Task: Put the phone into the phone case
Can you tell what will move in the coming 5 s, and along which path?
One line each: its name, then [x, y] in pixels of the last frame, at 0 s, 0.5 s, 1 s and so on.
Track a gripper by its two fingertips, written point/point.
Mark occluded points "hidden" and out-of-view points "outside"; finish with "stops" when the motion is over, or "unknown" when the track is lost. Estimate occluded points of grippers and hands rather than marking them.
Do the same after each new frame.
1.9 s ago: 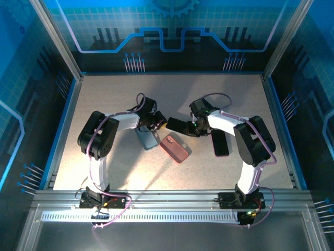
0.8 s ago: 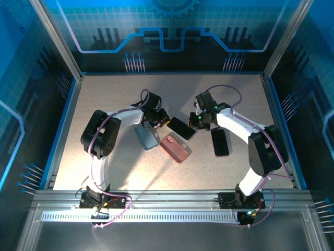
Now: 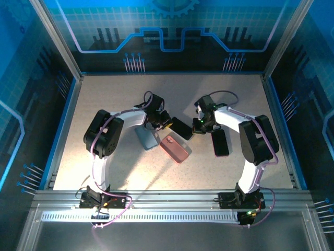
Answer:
black phone: [181, 129] [181, 129] [181, 129] [181, 129] [180, 129] [179, 128] [177, 125] [172, 122] stops
robot's left gripper: [170, 125]/[171, 124] [170, 126]/[171, 125] [170, 126]/[171, 125] [170, 125]/[171, 125] [173, 118]/[174, 117] [174, 117]/[175, 117] [176, 114]/[177, 113] [170, 112]/[171, 111] [159, 123]/[160, 122] stops
robot's right gripper: [195, 133]/[195, 133] [194, 133]/[195, 133] [194, 135]/[194, 135] [193, 136]/[193, 136] [193, 136]/[193, 136] [192, 135]/[193, 135] [187, 134]/[187, 134] [178, 130]/[178, 130] [176, 128]/[176, 128] [176, 128]/[176, 128] [179, 133]/[179, 133]

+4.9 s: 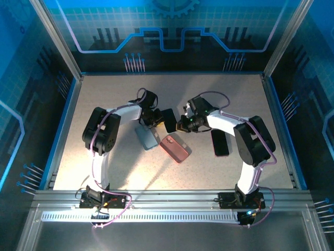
black phone: [170, 121] [172, 120] [174, 119] [176, 114] [179, 108] [180, 105] [180, 105] [181, 105] stops
robot's left gripper: [161, 124]/[162, 123] [164, 122]/[165, 121] [166, 120]/[167, 119] [169, 114]/[170, 113] [169, 111]/[170, 110] [170, 111]/[171, 110] [170, 111]/[171, 110] [175, 114]/[176, 113] [175, 117]/[176, 116] [168, 123]/[169, 122] [163, 129]/[164, 128]
robot's right gripper: [177, 129]/[178, 129] [179, 136]/[179, 137] [176, 135]/[177, 135] [174, 129]/[174, 130] [176, 122]/[176, 122] [178, 120]/[179, 120] [182, 118]/[182, 118] [185, 118]/[185, 118] [196, 117]/[196, 117] [210, 132]/[223, 134] [214, 142]/[228, 145]

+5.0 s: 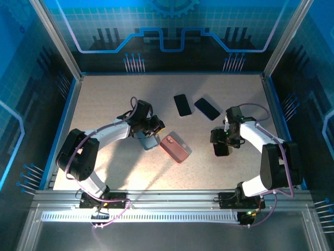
pink-edged phone: [220, 143] [218, 143] [216, 143] [214, 144] [211, 146] [210, 145] [207, 142] [201, 141] [198, 142] [196, 142] [195, 140]
robot's left gripper: [163, 129]/[164, 128] [161, 132]/[163, 131] [160, 134]/[162, 133] [160, 136]/[161, 135] [161, 135]/[162, 134] [161, 135]/[162, 134] [162, 137]/[165, 134] [174, 137]/[179, 134] [183, 132]/[187, 129] [186, 134]/[190, 131] [189, 134]/[193, 131]
robot's right gripper: [214, 142]/[228, 145] [212, 141]/[227, 144] [209, 141]/[223, 142] [204, 146]/[218, 146] [203, 147]/[218, 147] [204, 147]/[216, 146] [202, 144]/[213, 143] [196, 143]/[206, 141] [192, 144]/[202, 142] [191, 144]/[201, 142] [190, 142]/[200, 141]

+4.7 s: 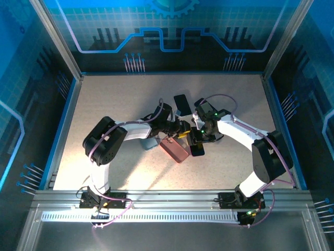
pink-edged phone: [195, 141] [195, 140] [196, 138] [194, 134] [188, 125] [194, 121] [197, 121] [198, 121] [198, 122] [197, 127] [200, 131]
robot's left gripper: [188, 134]/[192, 131] [190, 133]/[193, 131] [192, 133]/[192, 132] [188, 122]/[189, 121] [183, 118]/[183, 117] [184, 113]/[185, 113] [188, 115]/[188, 114] [187, 116]/[188, 114] [184, 121]/[187, 117] [176, 119]/[180, 115] [172, 142]/[175, 140]
robot's right gripper: [191, 143]/[200, 142] [189, 142]/[199, 140] [188, 142]/[200, 142] [196, 133]/[208, 136] [199, 135]/[208, 142] [198, 131]/[204, 138] [199, 124]/[203, 130] [202, 123]/[203, 125] [203, 123]/[203, 123] [204, 127]/[205, 128] [205, 133]/[205, 133]

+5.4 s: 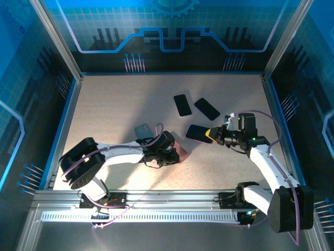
pink-edged phone: [201, 134] [204, 134] [204, 136] [199, 142] [189, 146] [182, 145] [179, 144] [176, 144] [175, 144] stops
robot's left gripper: [176, 162]/[178, 161] [179, 165]/[181, 165] [190, 160]/[191, 159] [174, 148]/[175, 147] [160, 142]/[161, 141] [159, 144]/[160, 144] [160, 143]/[161, 143] [158, 144]/[159, 144] [156, 144]/[157, 144] [157, 142]/[158, 142] [159, 142]/[159, 142]
robot's right gripper: [207, 134]/[208, 134] [210, 134]/[211, 135] [211, 135]/[212, 136] [208, 140]/[208, 141] [193, 146]/[194, 147] [188, 144]/[188, 145] [184, 142]/[185, 143] [182, 143]/[183, 143] stops

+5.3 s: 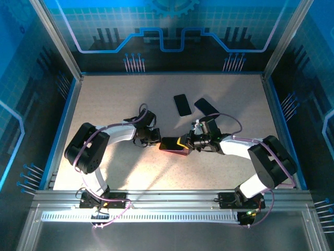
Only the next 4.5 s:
robot's left gripper: [159, 142]/[160, 142] [159, 142]/[159, 142] [158, 142]/[159, 142] [157, 145]/[157, 145] [157, 146]/[158, 146] [158, 148]/[159, 147] [159, 148]/[159, 148] [160, 148]/[160, 148] stops
robot's right gripper: [178, 143]/[179, 144] [178, 143]/[179, 143] [178, 143]/[179, 143] [179, 143]/[180, 144] [179, 144]/[180, 144] [179, 144]/[180, 145] [179, 144]/[180, 145] [180, 145]/[183, 146] [180, 145]/[187, 147] [179, 144]/[188, 147]

